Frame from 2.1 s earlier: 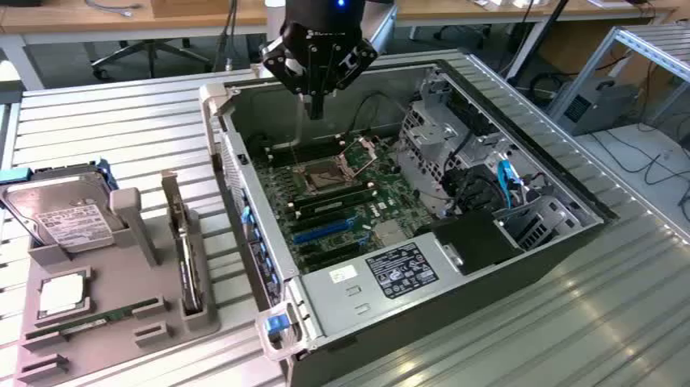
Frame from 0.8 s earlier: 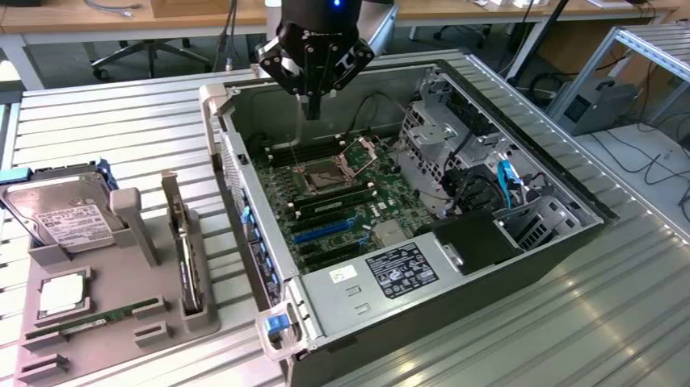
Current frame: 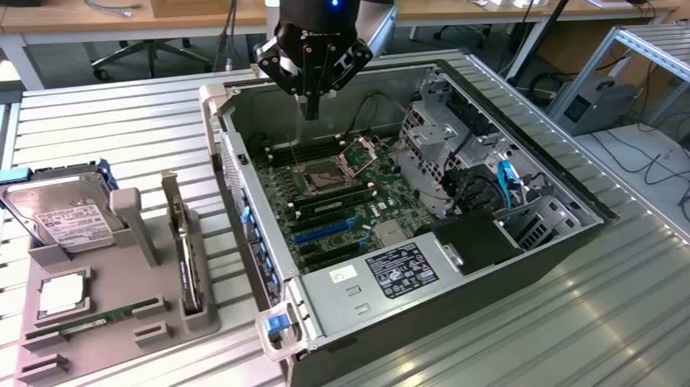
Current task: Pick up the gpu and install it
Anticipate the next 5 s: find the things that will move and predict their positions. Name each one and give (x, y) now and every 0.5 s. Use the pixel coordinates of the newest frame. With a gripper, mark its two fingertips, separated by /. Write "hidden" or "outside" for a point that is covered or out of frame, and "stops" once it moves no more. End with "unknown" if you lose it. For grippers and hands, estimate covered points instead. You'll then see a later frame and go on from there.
gripper: (310, 115)/(310, 115) (307, 116)/(307, 116) (304, 116)/(303, 116) (301, 117)/(300, 117) (298, 117)/(298, 117) (295, 118)/(295, 118) (293, 118)/(292, 118) (290, 118)/(290, 118) (287, 119)/(287, 119) stops

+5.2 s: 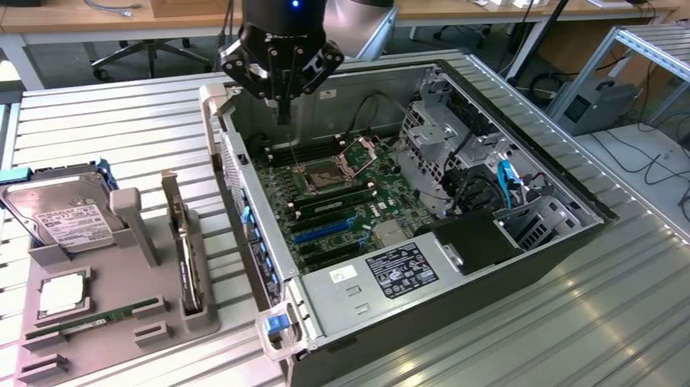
gripper: (283, 120)/(282, 120) (281, 120)/(281, 120) (280, 120)/(279, 120) (278, 120)/(278, 121) (277, 121)/(276, 121) (275, 121)/(275, 121) (273, 121)/(273, 121) (272, 121)/(271, 122) stops

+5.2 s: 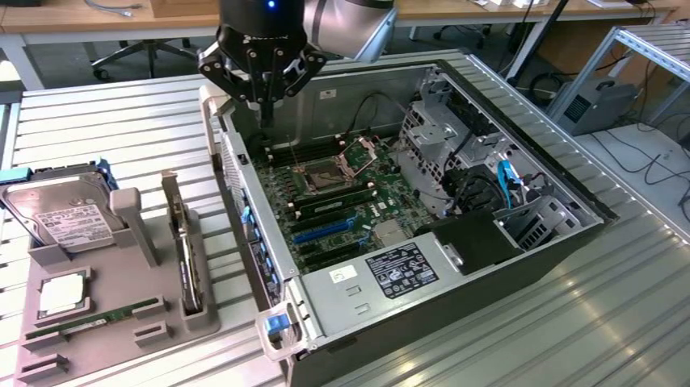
gripper: (267, 122)/(266, 122) (265, 123)/(265, 123) (264, 123)/(263, 123) (262, 123)/(262, 123) (261, 123)/(260, 123) (259, 124)/(258, 124) (257, 124)/(257, 124) (256, 124)/(255, 124) (252, 125)/(252, 125) stops

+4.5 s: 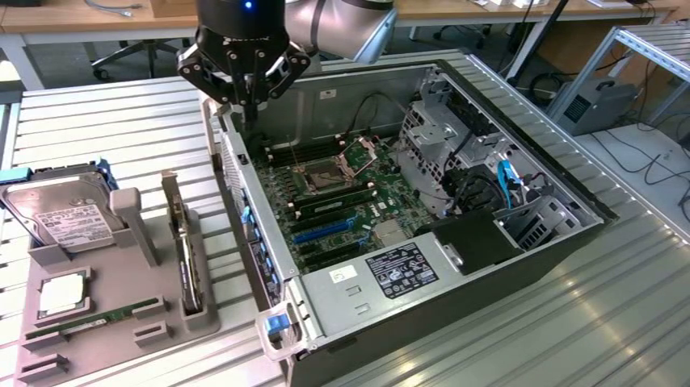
gripper: (251, 125)/(251, 125) (250, 125)/(249, 125) (248, 125)/(248, 125) (246, 126)/(245, 126) (243, 126)/(243, 126) (241, 126)/(241, 127) (239, 127)/(239, 127) (238, 127)/(237, 127) (236, 127)/(235, 127) stops

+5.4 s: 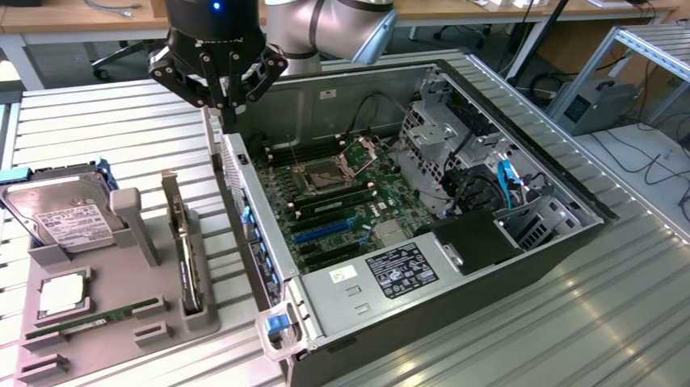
gripper: (230, 128)/(230, 128) (229, 128)/(228, 129) (228, 129)/(227, 129) (225, 129)/(225, 129) (224, 129)/(223, 129) (222, 130)/(221, 130) (220, 130)/(220, 130) (219, 130)/(218, 130) stops

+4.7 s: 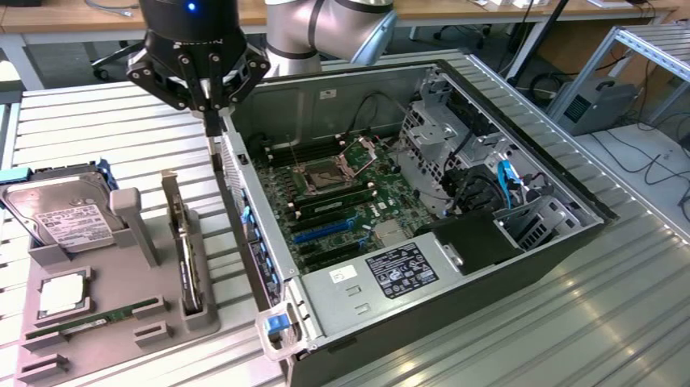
gripper: (215, 131)/(214, 131) (213, 131)/(213, 131) (212, 131)/(211, 131) (210, 132)/(210, 132) (209, 132)/(208, 132) (206, 132)/(206, 132) stops

